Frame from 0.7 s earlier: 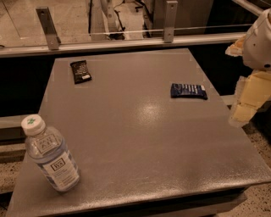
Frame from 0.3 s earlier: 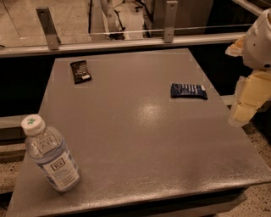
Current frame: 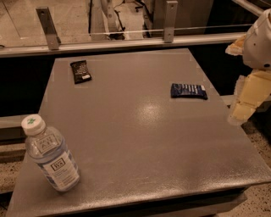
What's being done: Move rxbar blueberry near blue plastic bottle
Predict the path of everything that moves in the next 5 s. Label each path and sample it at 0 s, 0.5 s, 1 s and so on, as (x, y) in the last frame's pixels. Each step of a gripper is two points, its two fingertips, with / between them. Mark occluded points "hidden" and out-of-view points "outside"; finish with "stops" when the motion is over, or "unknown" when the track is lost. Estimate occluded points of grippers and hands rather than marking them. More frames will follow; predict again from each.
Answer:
blue rxbar blueberry bar: (189, 91) (189, 91) (189, 91) (189, 91) (189, 91) (189, 91) (189, 91) (188, 91) (189, 89) (190, 85) (182, 88)
robot gripper: (232, 122)/(227, 51) (223, 111)/(222, 51) (216, 106)/(218, 55) (210, 104)/(214, 60) (204, 102)/(208, 64) (195, 101)/(197, 71) (188, 97)/(189, 79) (187, 95)/(187, 83) (187, 93)/(188, 80) (188, 89)/(188, 76) (180, 93)/(180, 79)

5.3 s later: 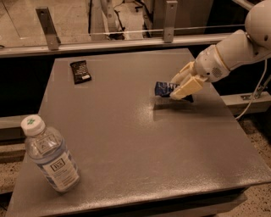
blue rxbar blueberry bar: (174, 92) (160, 101) (146, 110) (130, 120) (115, 129) (107, 133) (103, 133) (102, 138) stops
robot gripper: (172, 96)/(172, 82) (159, 106)/(158, 90) (145, 116)/(143, 100) (129, 126)/(127, 109) (114, 136)/(112, 118) (106, 140)/(104, 122) (102, 139)/(100, 122) (104, 151)/(104, 111) (112, 161)/(107, 103) (136, 140)/(134, 85) (174, 111)/(173, 54)

